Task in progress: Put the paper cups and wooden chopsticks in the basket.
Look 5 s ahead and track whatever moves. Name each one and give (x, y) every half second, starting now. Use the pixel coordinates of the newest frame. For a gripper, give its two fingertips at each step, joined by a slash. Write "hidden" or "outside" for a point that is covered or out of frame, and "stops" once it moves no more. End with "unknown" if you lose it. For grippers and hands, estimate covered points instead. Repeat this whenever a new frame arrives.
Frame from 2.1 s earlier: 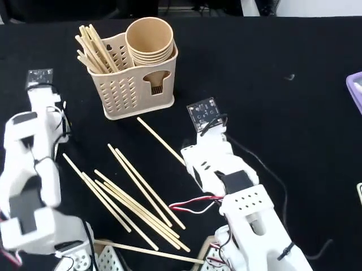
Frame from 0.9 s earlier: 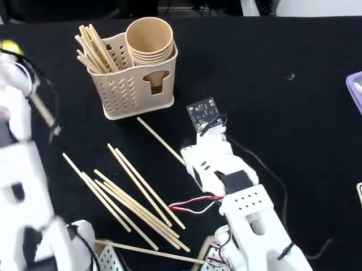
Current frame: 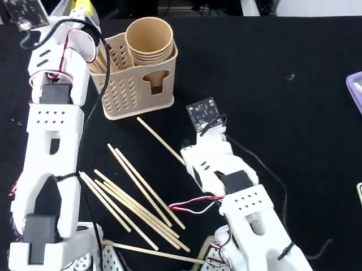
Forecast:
wooden chopstick: (88, 33) (100, 59) stops
wooden chopstick: (170, 150) (170, 150) (170, 150) (169, 151) (158, 135) (136, 96) (115, 56) (102, 36) (103, 45) (103, 54) (103, 59)
left gripper: (72, 2)/(79, 0) (64, 33)/(83, 29) (33, 73)/(52, 67) (28, 111)/(46, 101) (40, 135)/(58, 126) (42, 140)/(60, 132) (44, 145)/(62, 138) (45, 148)/(63, 141) stops
right gripper: (186, 141)/(200, 137) (174, 151)/(187, 144) (170, 158)/(181, 150) (170, 158)/(177, 153) (159, 140)/(163, 136) (135, 95)/(140, 91) (110, 49)/(116, 46) (101, 44)/(108, 40) (115, 97)/(124, 91) (129, 151)/(140, 143) (136, 183)/(149, 174)

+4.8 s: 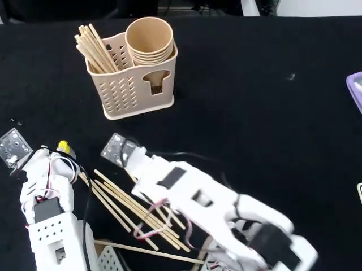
wooden chopstick: (140, 185) (140, 185) (140, 185) (139, 184) (145, 180) (129, 114) (110, 38) (104, 22) (106, 44) (106, 57) (106, 57)
wooden chopstick: (150, 189) (150, 189) (150, 189) (150, 189) (155, 186) (136, 119) (115, 43) (108, 25) (110, 44) (111, 56) (111, 56)
right gripper: (137, 183)/(150, 174) (135, 183)/(148, 174) (133, 183)/(144, 173) (133, 181)/(141, 174) (137, 176)/(141, 171) (128, 117)/(133, 113) (105, 34)/(111, 33) (104, 45)/(114, 41) (121, 119)/(134, 110) (133, 196)/(145, 180) (134, 218)/(143, 203)

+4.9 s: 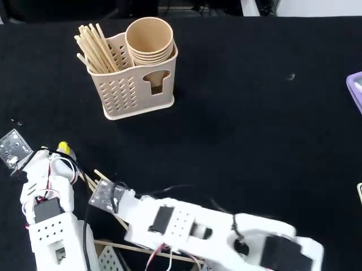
wooden chopstick: (137, 204) (149, 187) (143, 156) (138, 147) (152, 164) (157, 168) (158, 169) (160, 171) (162, 172) (161, 147) (122, 49)
wooden chopstick: (147, 217) (154, 193) (150, 161) (145, 153) (157, 168) (161, 170) (162, 169) (164, 171) (166, 173) (165, 150) (124, 53)
wooden chopstick: (137, 215) (145, 189) (149, 184) stops
wooden chopstick: (120, 211) (134, 185) stops
right gripper: (132, 225)/(141, 207) (143, 190)/(147, 184) (144, 162)/(149, 157) (140, 154)/(145, 149) (153, 173)/(160, 164) (157, 177)/(165, 165) (157, 176)/(166, 161) (157, 174)/(165, 163) (158, 173)/(163, 166) (157, 148)/(161, 143) (114, 43)/(121, 39)

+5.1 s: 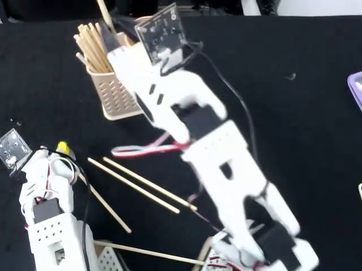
wooden chopstick: (112, 28) (99, 28) (113, 55) (113, 55) (113, 55) (113, 55) (113, 55) (113, 55) (113, 55) (111, 56) (110, 56)
wooden chopstick: (114, 32) (101, 30) (115, 54) (118, 54) (119, 54) (119, 54) (119, 54) (119, 54) (119, 54) (116, 54) (113, 55)
wooden chopstick: (150, 183) (150, 183) (150, 183) (150, 183) (150, 183) (147, 173) (131, 118) (115, 63) (102, 23) (110, 44) (117, 54)
wooden chopstick: (134, 185) (134, 185) (134, 185) (134, 185) (134, 185) (131, 174) (119, 115) (107, 57) (96, 14) (102, 43) (107, 57)
left gripper: (45, 148)/(63, 142) (45, 148)/(63, 142) (45, 148)/(63, 142) (45, 148)/(63, 142) (45, 148)/(63, 142) (45, 148)/(63, 142) (45, 148)/(63, 142) (45, 148)/(63, 142) (45, 148)/(63, 142) (46, 148)/(63, 142) (65, 153)/(83, 150)
right gripper: (103, 20)/(111, 16) (84, 6)/(92, 3) (102, 35)/(120, 29) (127, 143)/(140, 133) (136, 187)/(146, 175) (132, 177)/(140, 165) (118, 116)/(126, 107) (104, 56)/(113, 49) (91, 12)/(101, 8) (106, 38)/(121, 30) (180, 96)/(199, 90)

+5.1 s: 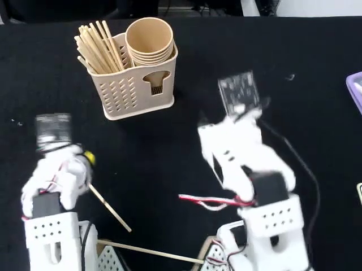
wooden chopstick: (147, 251) (147, 251) (147, 251) (146, 254) (146, 254) (146, 256) (141, 254) (131, 219) (107, 206) (108, 201) (108, 196)
left gripper: (72, 154)/(90, 153) (118, 188)/(127, 202) (143, 230)/(145, 246) (143, 237)/(145, 251) (144, 237)/(145, 250) (145, 250)/(144, 264) (143, 252)/(142, 257) (129, 217)/(129, 225) (106, 204)/(105, 212) (106, 197)/(107, 208) (105, 190)/(107, 202)
right gripper: (201, 112)/(220, 107) (253, 138)/(271, 140) (292, 140)/(306, 147) (296, 142)/(309, 149) (300, 144)/(312, 151) stops

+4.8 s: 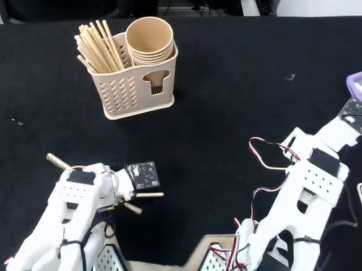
wooden chopstick: (94, 184) (100, 191) (93, 199) (90, 200) (90, 200) (88, 200) (85, 200) (78, 170) (63, 87) (67, 38) (85, 27)
wooden chopstick: (110, 196) (105, 194) (100, 197) (98, 198) (97, 199) (96, 199) (91, 199) (82, 168) (65, 81) (67, 32) (85, 23)
left gripper: (106, 190)/(109, 203) (103, 190)/(104, 199) (109, 188)/(115, 202) (110, 188)/(116, 202) (109, 188)/(115, 201) (107, 189)/(112, 201) (102, 190)/(106, 199) (89, 160)/(93, 166) (64, 78)/(71, 79) (59, 27)/(68, 25) (72, 11)/(81, 7)

